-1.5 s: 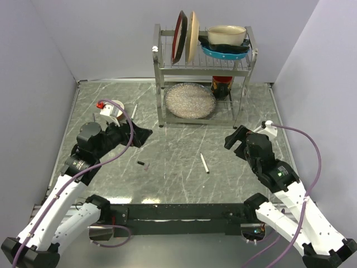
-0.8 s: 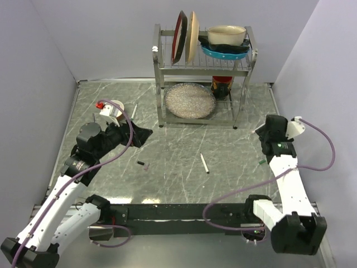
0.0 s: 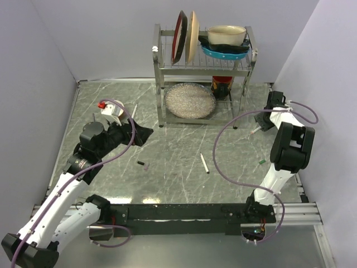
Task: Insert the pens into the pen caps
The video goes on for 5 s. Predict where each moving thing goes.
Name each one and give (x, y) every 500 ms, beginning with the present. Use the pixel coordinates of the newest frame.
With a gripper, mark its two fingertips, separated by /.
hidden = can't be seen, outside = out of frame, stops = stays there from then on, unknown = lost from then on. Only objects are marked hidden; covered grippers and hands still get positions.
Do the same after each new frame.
white pen with orange tip: (259, 128) (259, 129) (257, 131) (239, 143) (219, 149) (194, 150) (185, 153) (184, 155) (183, 155) (185, 151) (188, 150)
robot's left gripper: (136, 126)/(152, 129) (134, 125)/(150, 128) (132, 125)/(148, 128) (129, 127)/(146, 128) (136, 130)/(151, 132) (157, 142)/(165, 141) (176, 147)/(182, 147) (186, 148)/(187, 148) (187, 146)/(187, 147) (145, 134)/(160, 127) (85, 152)/(98, 136)
robot's right gripper: (258, 122)/(262, 129) (257, 127)/(261, 133) (258, 132)/(258, 132) (237, 145)/(237, 145) (218, 152)/(218, 152) (193, 151)/(193, 151) (185, 156)/(185, 156) (180, 158)/(184, 157) (177, 163)/(177, 163) (181, 162)/(182, 161) (182, 161)/(183, 160)

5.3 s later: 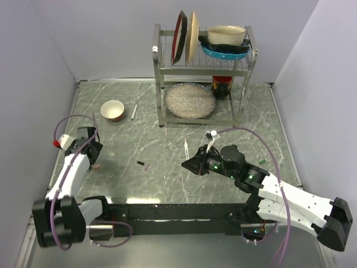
white pen with orange tip: (187, 153) (188, 154) (190, 154) (190, 154) (191, 154) (195, 154) (199, 155) stops
orange pen cap: (97, 167) (97, 167) (103, 165) (112, 163) (122, 160) (125, 153) (123, 142) hidden hidden hidden hidden
robot's left gripper: (87, 166)/(95, 151) (86, 171)/(91, 161) (90, 168)/(94, 158) (93, 168)/(94, 165) (114, 159)/(114, 159) (120, 161)/(120, 148) (119, 125)/(132, 122) (122, 133)/(128, 139) (123, 130)/(127, 138) (120, 126)/(124, 133) (122, 130)/(124, 134)
robot's right gripper: (182, 164)/(183, 163) (184, 164)/(185, 163) (184, 164)/(185, 163) (184, 165)/(185, 164) (185, 165)/(187, 164) (189, 165)/(190, 164) (192, 166)/(193, 165) stops

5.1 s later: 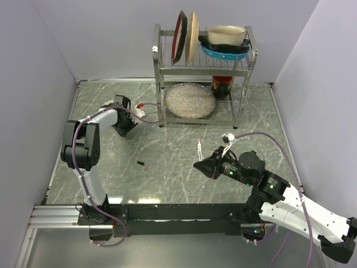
white pen with orange tip: (200, 154) (202, 153) (199, 155) (191, 158) (181, 160) (170, 158) (159, 156) (157, 157) (156, 156) (155, 154) (154, 158)
orange pen cap: hidden hidden hidden (149, 136) (151, 139) (152, 138) (152, 138) (152, 141) (151, 142) (150, 140) (149, 144)
robot's left gripper: (122, 133)/(125, 136) (122, 138)/(125, 141) (125, 139)/(125, 140) (137, 135)/(137, 135) (152, 139)/(152, 139) (153, 138)/(153, 138) (153, 139)/(154, 139) (153, 140)/(153, 140) (152, 143)/(152, 143) (148, 145)/(151, 147) (147, 142)/(151, 147)
robot's right gripper: (194, 164)/(195, 163) (196, 164)/(197, 163) (196, 164)/(197, 164) (191, 167)/(192, 166) (174, 176)/(175, 175) (160, 173)/(161, 172) (155, 170)/(156, 169) (154, 170)/(155, 169) (153, 168)/(155, 167) (151, 165)/(152, 164) (151, 169)/(152, 168)

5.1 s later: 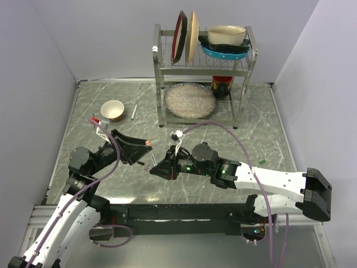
white pen with orange tip: (153, 159) (151, 162) (148, 164) (143, 164) (144, 157) (145, 150) (147, 146) (157, 153) (167, 164) (168, 161) (172, 164)
orange pen cap: (148, 145) (147, 150) (143, 153) (138, 155) (139, 147) (140, 140) (142, 135) (153, 142) (166, 151) (168, 149) (169, 153)
robot's left gripper: (147, 141)/(151, 146) (149, 142)/(150, 144) (145, 147)/(145, 147) (139, 147)/(139, 147) (136, 139)/(136, 139) (139, 132)/(138, 132) (145, 130)/(145, 130) (150, 127)/(150, 127) (168, 142)/(169, 142) (170, 146)/(170, 146) (165, 151)/(170, 150)
robot's right gripper: (150, 171)/(151, 170) (149, 175)/(150, 174) (148, 176)/(149, 175) (146, 176)/(147, 174) (147, 165)/(148, 163) (146, 158)/(148, 157) (147, 158)/(148, 157) (152, 156)/(152, 155) (171, 161)/(176, 153) (187, 172)/(193, 165) (189, 171)/(198, 166)

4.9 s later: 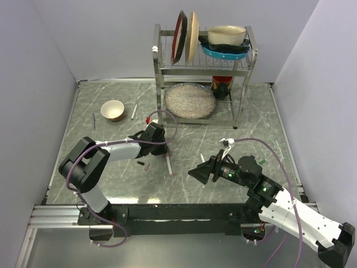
white pen with orange tip: (168, 164) (180, 162) stops
orange pen cap: (166, 154) (177, 152) (180, 151) stops
white pen with black tip: (205, 163) (205, 163) (205, 163) (205, 163) (204, 164) (196, 167) (189, 167) (183, 167) (182, 168) stops
robot's left gripper: (165, 151)/(168, 151) (156, 146)/(172, 143) (142, 143)/(159, 143) (135, 145)/(153, 146) (136, 146)/(153, 148) (152, 158)/(164, 157) (167, 154)/(176, 153) (173, 154)/(180, 153) (180, 154)/(180, 154) (179, 157)/(179, 157) (178, 156)/(178, 156)
robot's right gripper: (189, 171)/(197, 166) (194, 165)/(206, 163) (199, 162)/(211, 162) (200, 160)/(211, 160) (204, 158)/(204, 158) (194, 165)/(194, 165) (187, 162)/(187, 162) (181, 162)/(181, 162) (180, 161)/(180, 161) (176, 163)/(183, 161) (176, 173)/(182, 170)

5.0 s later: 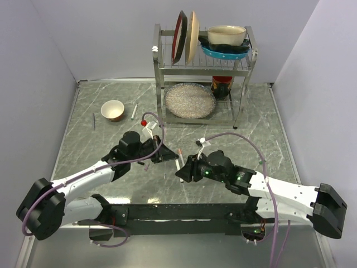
white pen with black tip: (179, 169) (181, 166) (184, 163) (192, 159) (193, 158) (193, 158) (193, 159) (184, 165) (172, 171) (168, 170) (167, 168)
black pen cap: (141, 163) (141, 163) (141, 163) (141, 163) (142, 163) hidden hidden hidden (160, 153) stops
robot's left gripper: (178, 156)/(178, 156) (172, 155)/(177, 153) (145, 145)/(153, 135) (135, 160)/(140, 151) (137, 164)/(141, 155) (140, 169)/(143, 161) (141, 166)/(142, 164) (143, 156)/(144, 154) (163, 152)/(164, 152) stops
robot's right gripper: (176, 173)/(181, 171) (175, 176)/(176, 175) (181, 171)/(182, 170) (188, 167)/(189, 166) (189, 166)/(190, 165) (189, 166)/(190, 166) (189, 167)/(191, 166) (180, 173)/(181, 173) (168, 182)/(169, 182) (165, 181)/(166, 180) (164, 178)/(165, 178)

